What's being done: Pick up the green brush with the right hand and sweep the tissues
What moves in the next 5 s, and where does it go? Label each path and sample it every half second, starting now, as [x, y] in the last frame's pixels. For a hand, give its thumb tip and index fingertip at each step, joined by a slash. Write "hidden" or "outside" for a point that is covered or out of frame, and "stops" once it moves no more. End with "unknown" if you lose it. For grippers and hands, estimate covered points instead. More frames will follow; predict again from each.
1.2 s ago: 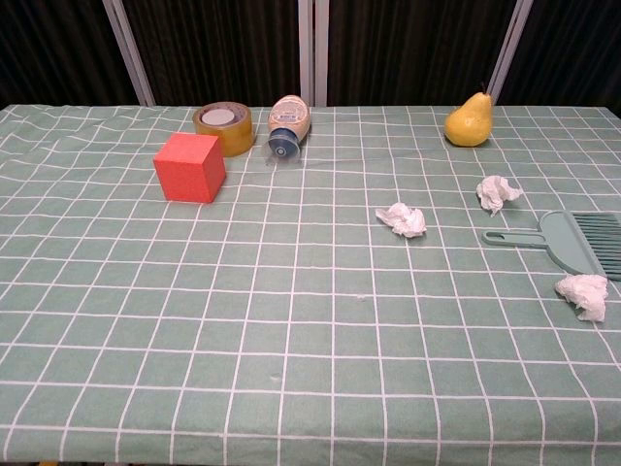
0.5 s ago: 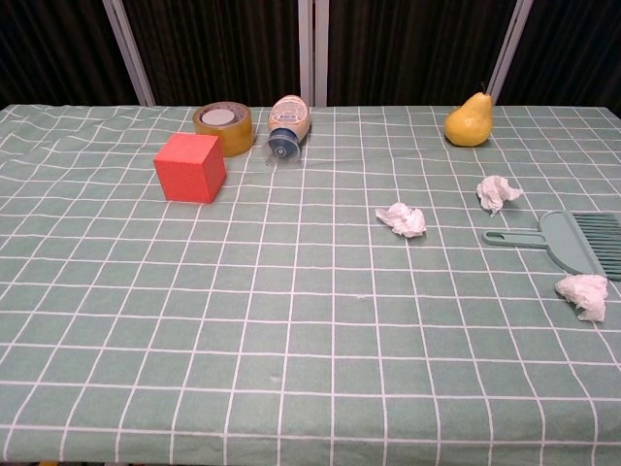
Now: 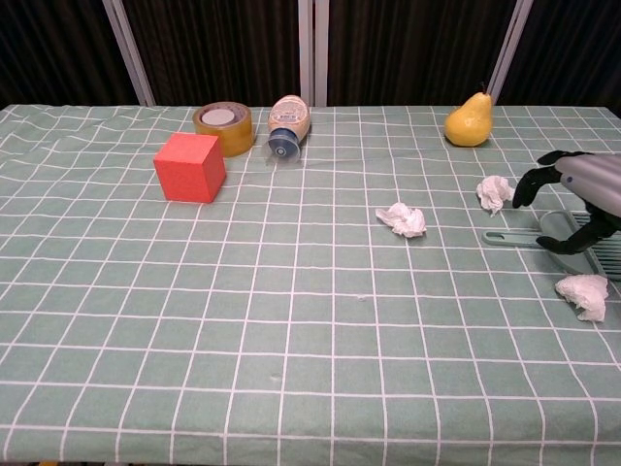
green brush: [574, 243] [574, 243] [589, 229] [584, 183] [518, 166] [427, 179] [411, 185] [511, 198] [588, 228] [484, 225] [401, 208]
crumpled white tissue: [402, 219] [402, 219] [402, 219] [402, 219] [402, 219] [388, 232] [367, 251] stops
crumpled white tissue: [497, 193] [497, 193] [497, 193] [497, 193] [478, 197] [425, 208] [372, 219] stops
crumpled white tissue: [584, 295] [584, 295] [584, 295] [584, 295] [584, 295] [584, 295] [584, 295] [584, 295] [568, 290] [487, 263] [410, 245]
right robot hand: [539, 240]/[516, 205] [512, 250]/[498, 225] [532, 234]/[520, 212] [540, 167]/[534, 148] [485, 135]/[481, 119] [401, 142]/[396, 127] [394, 141]/[385, 123] [508, 152]/[498, 129] [594, 187]/[585, 163] [458, 178]/[452, 160] [370, 162]/[367, 146]

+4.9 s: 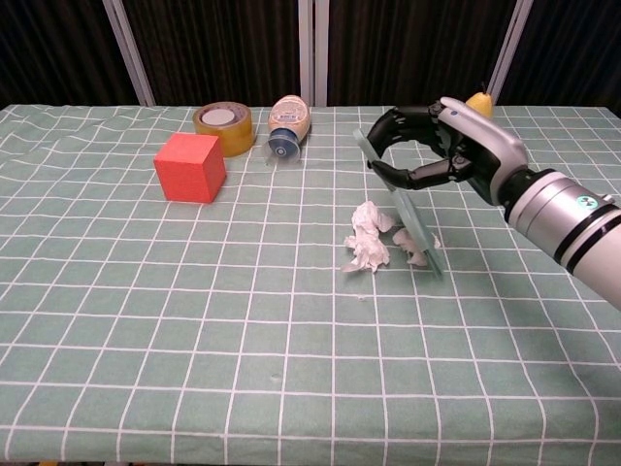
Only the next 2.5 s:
green brush: [405, 210] [387, 203] [529, 169] [570, 205] [559, 215] [559, 215]
crumpled white tissue: [367, 251] [356, 258] [356, 258] [364, 254] stops
crumpled white tissue: [416, 245] [384, 246] [387, 245] [395, 240] stops
right robot hand: [373, 164]/[370, 149] [362, 154]/[358, 137] [486, 142]/[479, 123] [552, 205]/[531, 183] [573, 184]/[539, 141] outside

